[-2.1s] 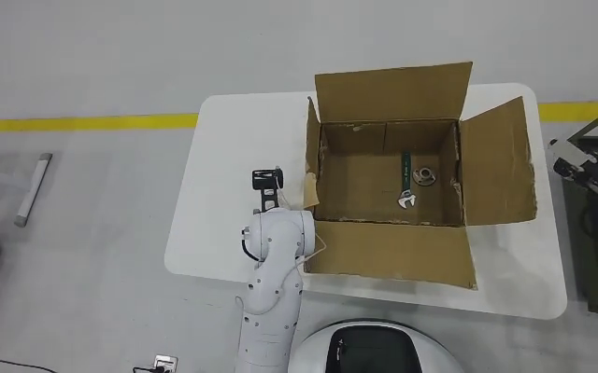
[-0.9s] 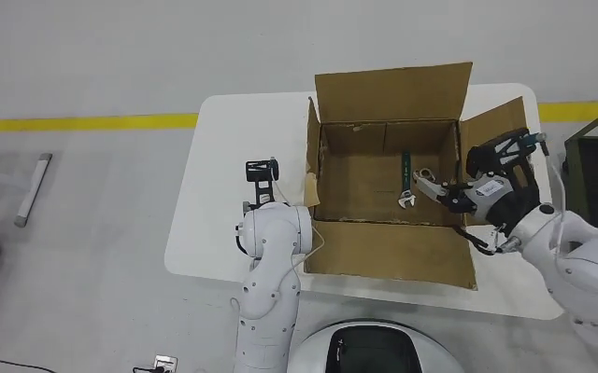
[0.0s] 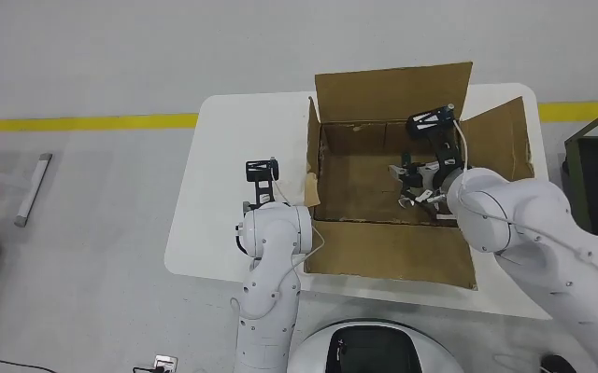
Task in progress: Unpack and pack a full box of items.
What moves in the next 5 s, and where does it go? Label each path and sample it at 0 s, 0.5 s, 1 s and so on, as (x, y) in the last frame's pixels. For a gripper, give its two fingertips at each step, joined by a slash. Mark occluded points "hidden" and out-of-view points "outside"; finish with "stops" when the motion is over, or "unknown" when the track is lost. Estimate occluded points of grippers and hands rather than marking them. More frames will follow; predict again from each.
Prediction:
green-handled adjustable wrench: (406, 181) hidden hidden hidden hidden hidden (404, 181) (404, 181) (402, 180) (398, 180) (392, 180)
robot's right gripper: (385, 171)/(450, 154) (369, 182)/(429, 164) (374, 176)/(419, 168) (381, 176)/(423, 170) (381, 181)/(421, 176) (374, 184)/(398, 182) (380, 173)/(409, 174) (374, 172)/(421, 175) (380, 177)/(416, 179) (390, 181)/(402, 181) (389, 184)/(390, 184)

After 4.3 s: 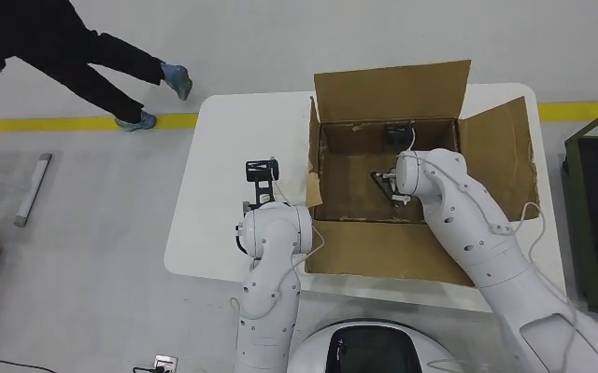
green-handled adjustable wrench: (400, 180) (394, 180) (389, 180) (386, 181) (386, 181) (386, 181) hidden hidden (385, 184) stops
robot's right gripper: (383, 180)/(408, 180) (393, 183)/(393, 183) (389, 189)/(390, 189) (371, 169)/(405, 166) (360, 167)/(418, 165) (364, 170)/(403, 171) (370, 180)/(410, 181) (363, 177)/(421, 182) (379, 176)/(405, 179) (379, 181)/(404, 184) (377, 182)/(401, 184)

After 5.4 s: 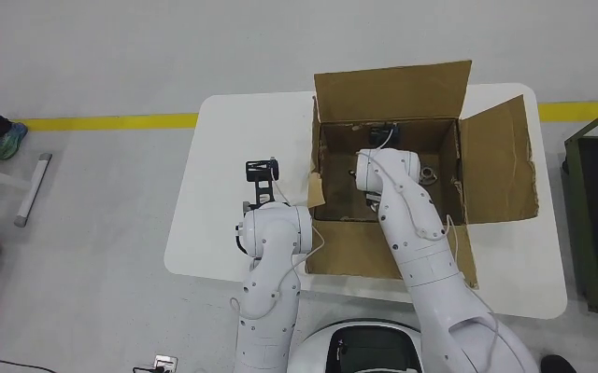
green-handled adjustable wrench: (380, 183) (379, 182) (390, 177) (401, 173) (411, 168) (454, 150) (490, 146) (504, 196) (517, 246) (516, 257) (510, 258)
robot's right gripper: (376, 182)/(400, 184) (377, 183)/(397, 185) (386, 186)/(387, 186) (386, 178)/(387, 178) (407, 159)/(408, 159) (415, 151)/(416, 151) (510, 132)/(511, 132) (590, 191)/(592, 192) (527, 250)/(528, 250) (494, 254)/(531, 259) (579, 154)/(586, 156)

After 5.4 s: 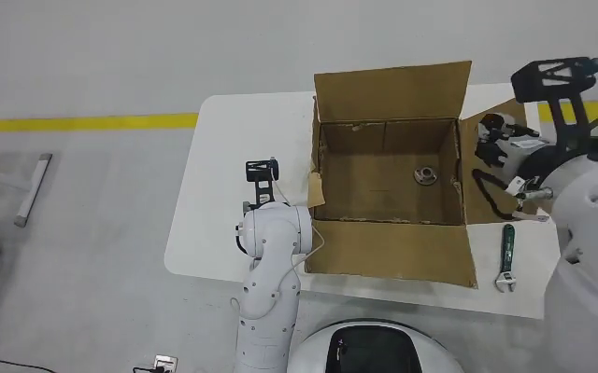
robot's right gripper: (475, 129)/(476, 128) (422, 177)/(423, 177) (426, 173)/(427, 173) (412, 166)/(440, 158) (409, 173)/(439, 164) (401, 176)/(438, 164) (388, 183)/(426, 171) (390, 180)/(430, 169) (398, 175)/(426, 169) (401, 179)/(428, 173) (407, 178)/(413, 176)

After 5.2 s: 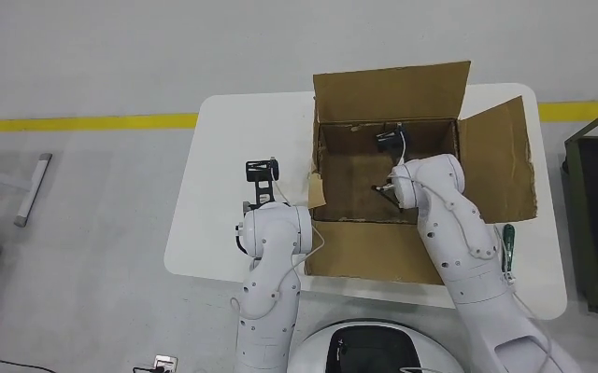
round metal flange: hidden (419, 172) (505, 165) (587, 202) (540, 234) (527, 242) stops
robot's right gripper: (399, 180)/(405, 179) (411, 173)/(417, 171) (500, 151)/(508, 151) (596, 200)/outside (531, 233)/(538, 235) (527, 242)/(534, 244) (511, 239)/(541, 247) (534, 203)/outside (558, 203)/(559, 203) outside outside

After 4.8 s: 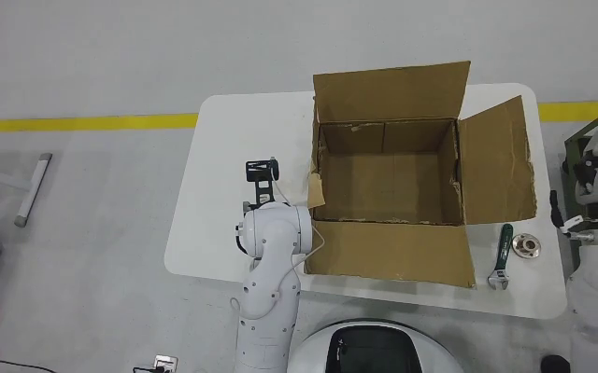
clear plastic bottle: hidden hidden (271, 221) (271, 222) (271, 225) (263, 213) (256, 202) (267, 183) (282, 162) (298, 142) (298, 145)
open cardboard box: (396, 174) (396, 174) (396, 174) (396, 174) (396, 174) (396, 174) (396, 174) (387, 176) (375, 178) (363, 180) (362, 183)
robot's left gripper: (240, 213)/(297, 209) (238, 215)/(298, 212) (238, 230)/(293, 221) (239, 232)/(288, 222) (256, 230)/(278, 226) (252, 229)/(274, 225) (243, 211)/(267, 205) (238, 183)/(267, 178) (240, 180)/(269, 175) (277, 143)/(313, 145) (279, 149)/(310, 149)
robot's right gripper: outside outside outside outside outside outside (558, 123)/(596, 139) (498, 150)/(532, 161) (505, 154)/(505, 154) (475, 167)/(475, 167) (474, 172)/(474, 172)

